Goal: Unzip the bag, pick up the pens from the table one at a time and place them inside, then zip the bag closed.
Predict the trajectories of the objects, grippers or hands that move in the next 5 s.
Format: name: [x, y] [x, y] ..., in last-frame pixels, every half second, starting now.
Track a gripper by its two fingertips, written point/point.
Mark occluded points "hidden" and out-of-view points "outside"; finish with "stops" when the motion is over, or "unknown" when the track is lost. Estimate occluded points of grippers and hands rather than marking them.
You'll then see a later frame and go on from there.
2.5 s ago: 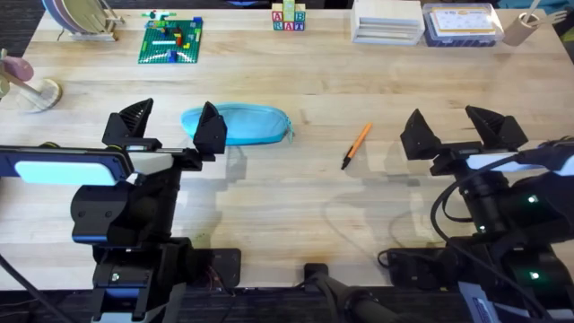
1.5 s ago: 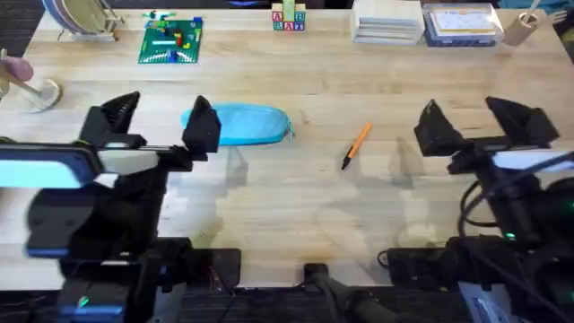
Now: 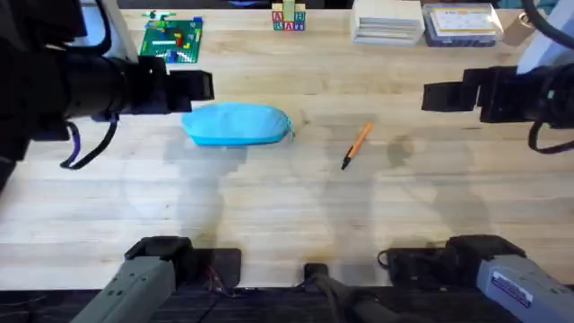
robot's left gripper: [141, 91]/[196, 88] [143, 82]/[198, 79] [145, 75]/[196, 86] [142, 67]/[184, 88] [150, 73]/[179, 94] [167, 85]/[189, 106] [167, 81]/[189, 104] [173, 82]/[193, 114] [177, 91]/[194, 125] [182, 96]/[198, 127] [182, 96]/[198, 127]

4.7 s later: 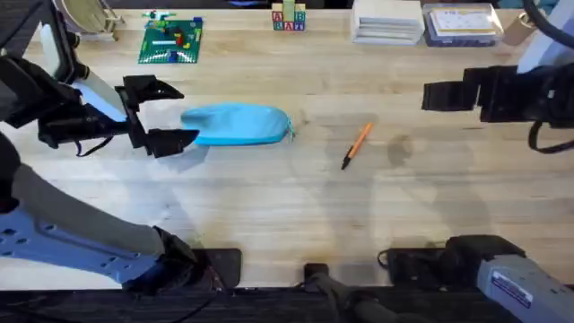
robot's left gripper: [182, 96]/[198, 127] [187, 105]/[192, 114] [190, 109]/[190, 110] stops
robot's right gripper: [431, 97]/[484, 96] [431, 97]/[484, 96] [431, 97]/[484, 96] [415, 102]/[463, 92] [391, 113]/[424, 86] [372, 120]/[394, 94] [354, 123]/[367, 103] [332, 122]/[341, 97] [330, 122]/[338, 95] [317, 137]/[321, 108] [305, 143]/[306, 114]

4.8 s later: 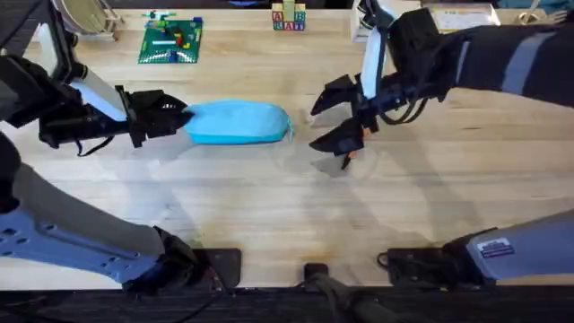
robot's right gripper: [309, 142]/[311, 113] [300, 136]/[301, 105] [293, 140]/[295, 110] [289, 141]/[292, 114] [286, 140]/[290, 114] [283, 141]/[287, 117] [285, 130]/[286, 126] [286, 128]/[286, 128] [286, 120]/[286, 120] [288, 99]/[288, 99] [280, 100]/[281, 100]

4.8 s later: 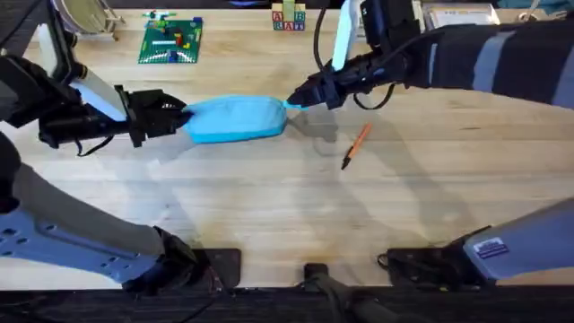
robot's right gripper: [288, 98]/[288, 98] [267, 92]/[267, 92] [265, 89]/[265, 89] [259, 86]/[259, 86] [242, 90]/[242, 90] [229, 97]/[229, 97] [225, 98]/[247, 70] [276, 77]/[301, 53] [318, 71]/[345, 48] [327, 96]/[347, 63] [322, 112]/[335, 78]

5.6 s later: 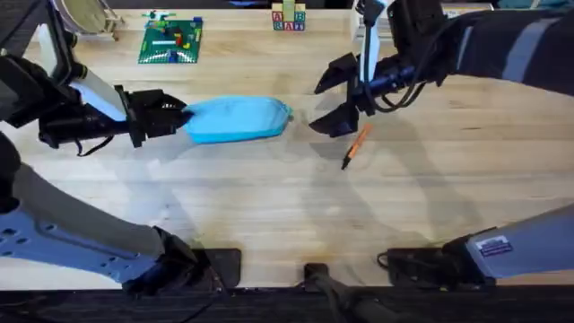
robot's right gripper: [309, 123]/[315, 91] [304, 121]/[308, 90] [293, 129]/[295, 98] [288, 133]/[290, 103] [285, 130]/[287, 101] [285, 127]/[287, 104] [285, 124]/[286, 105] [284, 120]/[285, 105] [284, 113]/[285, 112] [285, 112]/[285, 112] [288, 96]/[288, 96]

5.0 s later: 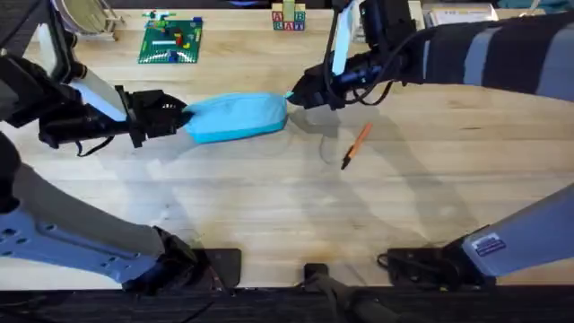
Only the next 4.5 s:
robot's right gripper: [288, 96]/[288, 96] [272, 97]/[272, 97] [260, 88]/[260, 88] [245, 98]/[245, 98] [229, 98]/[229, 98] [215, 100]/[215, 100] [203, 103]/[203, 103] [190, 107]/[190, 107] [180, 107]/[180, 107] [179, 110]/[179, 110]

